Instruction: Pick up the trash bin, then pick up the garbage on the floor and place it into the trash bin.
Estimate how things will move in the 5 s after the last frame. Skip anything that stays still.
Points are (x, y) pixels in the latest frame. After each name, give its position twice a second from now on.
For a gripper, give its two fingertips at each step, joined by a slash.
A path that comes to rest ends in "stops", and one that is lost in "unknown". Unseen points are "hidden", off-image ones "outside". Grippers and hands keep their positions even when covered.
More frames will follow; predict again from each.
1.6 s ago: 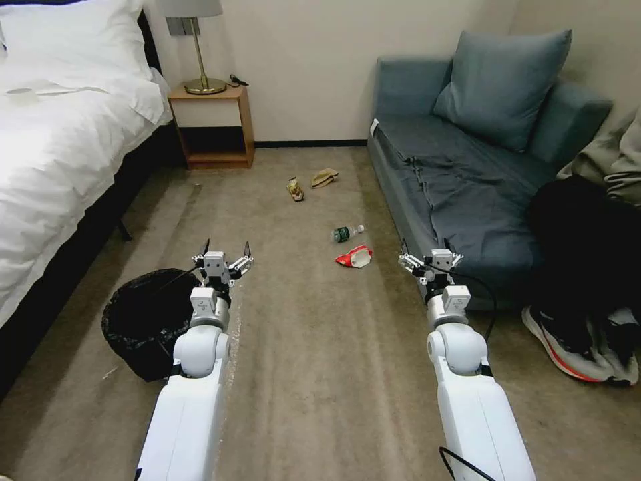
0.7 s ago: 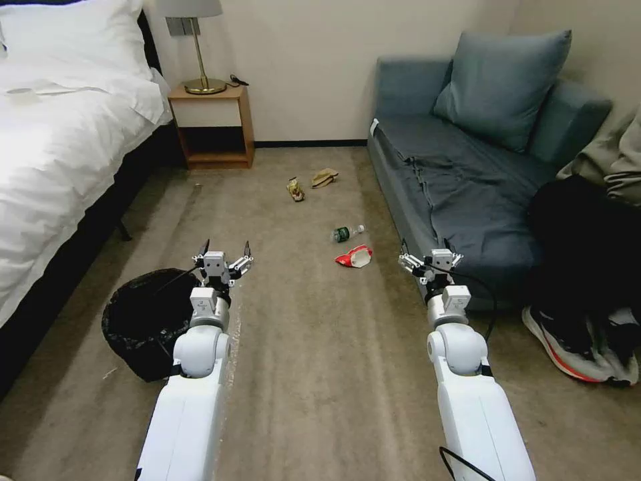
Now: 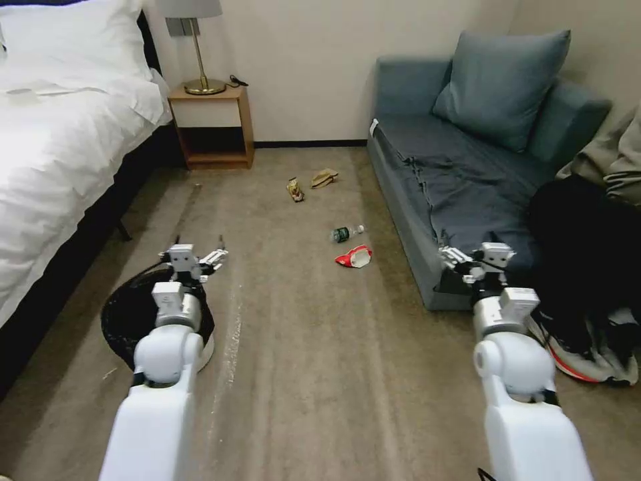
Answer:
trash bin with black liner: (159, 325) (159, 325) (159, 325) (159, 325) (159, 325) (159, 325) (159, 325) (159, 325) (158, 321) (158, 310) (158, 298)
robot's left gripper: (175, 240)/(220, 239) (125, 232)/(180, 229) (64, 305)/(118, 284) (34, 358)/(85, 326) (54, 355)/(98, 322) (80, 345)/(119, 315) (106, 352)/(139, 324) (115, 348)/(132, 332) (121, 344)/(123, 343) (116, 339)/(118, 338) (103, 293)/(105, 292)
robot's right gripper: (493, 233)/(445, 231) (511, 235)/(459, 235) (497, 246)/(448, 248) (489, 245)/(440, 248) (490, 247)/(440, 251) (485, 249)/(436, 254) (478, 249)/(429, 257) (469, 252)/(420, 261) (464, 249)/(415, 258) (463, 250)/(416, 255) (457, 253)/(412, 256)

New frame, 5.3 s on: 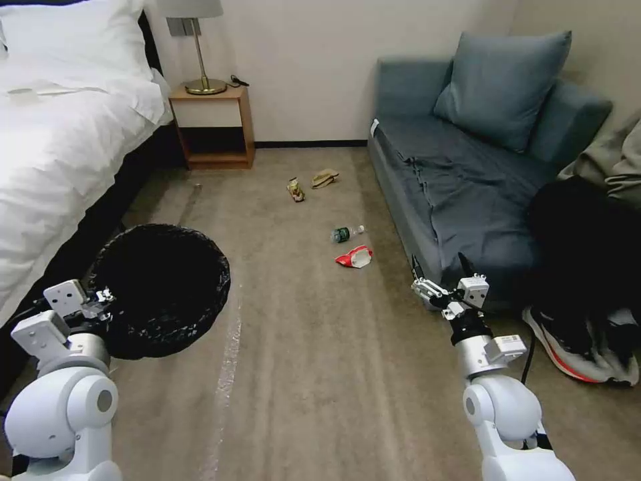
trash bin with black liner: (158, 292) (159, 292) (160, 292) (160, 293) (161, 293) (161, 295) (163, 298) (166, 303) (167, 306) stops
red and white wrapper: (355, 257) (356, 268) (358, 279) (360, 295) (364, 319) (367, 345) (369, 355) stops
clear plastic bottle with green label: (347, 233) (347, 243) (348, 253) (350, 266) (353, 286) (355, 307) (356, 316) stops
robot's left gripper: (99, 286)/(102, 285) (100, 285)/(103, 284) (101, 286)/(103, 285) (101, 286)/(104, 285) (102, 286)/(105, 285) (103, 289)/(106, 288) (103, 292)/(106, 291) (112, 294)/(114, 293) (113, 298)/(115, 297) stops
robot's right gripper: (459, 255)/(414, 258) (459, 256)/(414, 260) (461, 257)/(416, 261) (462, 257)/(416, 261) (460, 258)/(415, 262) (454, 261)/(410, 266) (436, 259)/(393, 265) (386, 272)/(351, 268) (385, 314)/(352, 308) (382, 341)/(350, 332) (386, 360)/(354, 350)

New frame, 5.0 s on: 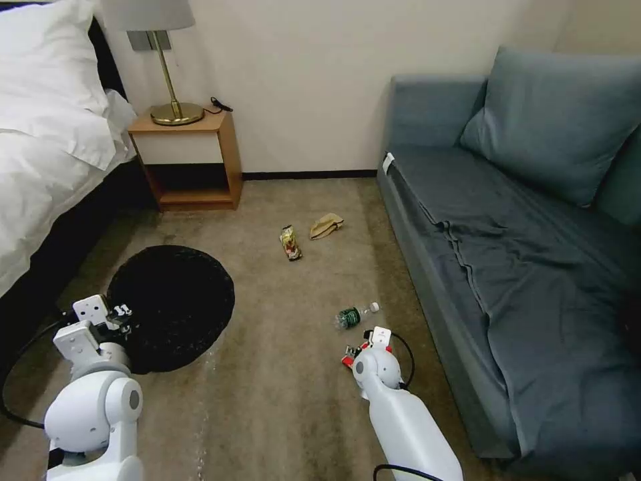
trash bin with black liner: (169, 309) (169, 308) (169, 309) (171, 311) (174, 312) (189, 308) (191, 307) (192, 307) (192, 308) (190, 311) (188, 315)
red and white wrapper: (369, 355) (368, 353) (368, 352) (372, 332) (362, 280) (285, 231) (224, 246) (199, 277) (194, 296) (180, 325) (176, 329)
robot's left gripper: (114, 302)/(116, 301) (113, 301)/(115, 300) (113, 301)/(115, 300) (115, 304)/(117, 303) (121, 305)/(124, 304) (141, 299)/(143, 298) (142, 301)/(145, 300) (143, 302)/(145, 301) (141, 300)/(143, 299) (140, 303)/(142, 302) (136, 306)/(138, 305)
robot's right gripper: (386, 360)/(354, 350) (385, 371)/(356, 360) (376, 365)/(363, 361) (373, 354)/(373, 354) (360, 282)/(360, 282) (275, 232)/(275, 232) (223, 253)/(223, 253) (212, 284)/(199, 291) (227, 280)/(190, 301) (277, 225)/(236, 232) (353, 254)/(320, 253)

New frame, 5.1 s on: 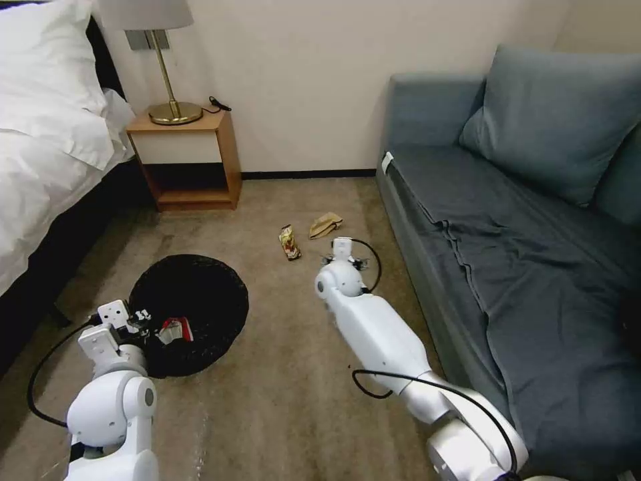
trash bin with black liner: (187, 316) (190, 319) (187, 329) (189, 336) (186, 345) (183, 349) (181, 353) (179, 355) (177, 356) stops
red and white wrapper: (175, 330) (175, 334) (170, 344) (169, 351) (163, 359) (158, 362) (154, 365) (152, 367) (149, 368) (146, 369) (143, 370)
robot's left gripper: (136, 307)/(138, 307) (138, 311)/(140, 310) (137, 321)/(139, 320) (139, 328)/(141, 327) (132, 335)/(135, 334) (132, 338)/(134, 337) (126, 343)/(129, 342) (125, 345)/(128, 345) (121, 347)/(124, 346) (117, 347)/(119, 346) (114, 347)/(117, 346)
robot's right gripper: (363, 259)/(330, 256) (375, 283)/(345, 275) (362, 287)/(332, 276) (378, 300)/(348, 290) (380, 303)/(354, 287) (372, 321)/(348, 301) (359, 329)/(337, 309) (354, 329)/(334, 309) (352, 331)/(332, 312) stops

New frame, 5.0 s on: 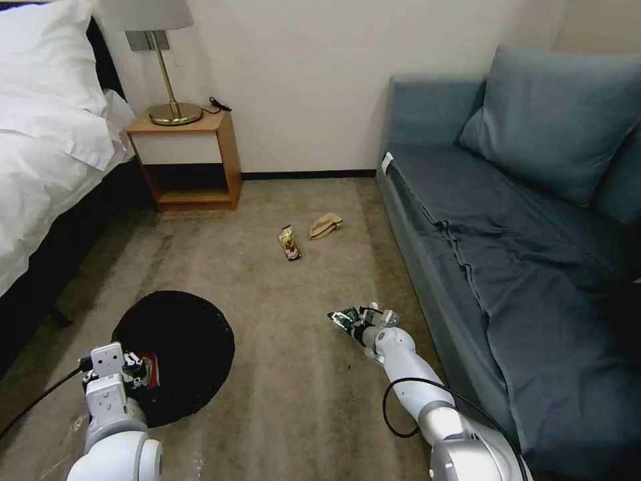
trash bin with black liner: (172, 358) (173, 358) (175, 358) (179, 357) (185, 356) (187, 356) (184, 357) (181, 360) (178, 365) (179, 361) (184, 360)
red and white wrapper: (143, 370) (143, 370) (145, 370) (151, 369) (157, 368) (159, 368) (158, 369) (155, 372) (152, 377) (153, 373) (158, 370)
robot's left gripper: (114, 347)/(117, 346) (114, 347)/(117, 346) (118, 346)/(120, 345) (123, 345)/(126, 344) (131, 345)/(133, 344) (133, 344)/(136, 343) (131, 345)/(134, 344) (125, 350)/(128, 349) (127, 356)/(130, 356) (127, 352)/(129, 351) (133, 348)/(136, 347)
robot's right gripper: (348, 331)/(329, 315) (343, 326)/(333, 318) (338, 325)/(338, 325) (338, 327)/(338, 327) (349, 291)/(337, 296) (357, 251)/(345, 277) (350, 262)/(352, 288) (338, 286)/(345, 311) (330, 291)/(341, 317) (332, 278)/(345, 304) (333, 300)/(346, 327)

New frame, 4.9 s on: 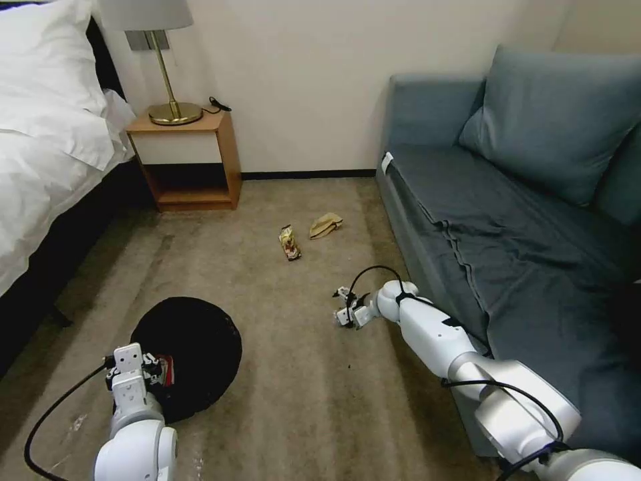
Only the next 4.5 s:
trash bin with black liner: (184, 360) (183, 359) (183, 357) (184, 356) (184, 354) (191, 352) (211, 348) (216, 346) (220, 345) (222, 344)
red and white wrapper: (158, 371) (157, 369) (157, 367) (159, 367) (159, 365) (169, 362) (199, 358) (209, 358) (213, 356) (215, 355)
robot's left gripper: (132, 349)/(135, 348) (131, 348)/(133, 347) (130, 346)/(133, 345) (132, 345)/(135, 345) (131, 344)/(133, 343) (136, 341)/(138, 340) (171, 331)/(173, 331) (169, 331)/(171, 331) (174, 329)/(176, 329) (176, 328)/(178, 328)
robot's right gripper: (335, 296)/(348, 323) (337, 298)/(349, 325) (337, 301)/(345, 330) (340, 302)/(344, 331) (338, 301)/(340, 331) (343, 303)/(342, 332) (369, 304)/(364, 332) (359, 298)/(355, 327) (353, 301)/(350, 330) (348, 300)/(345, 329)

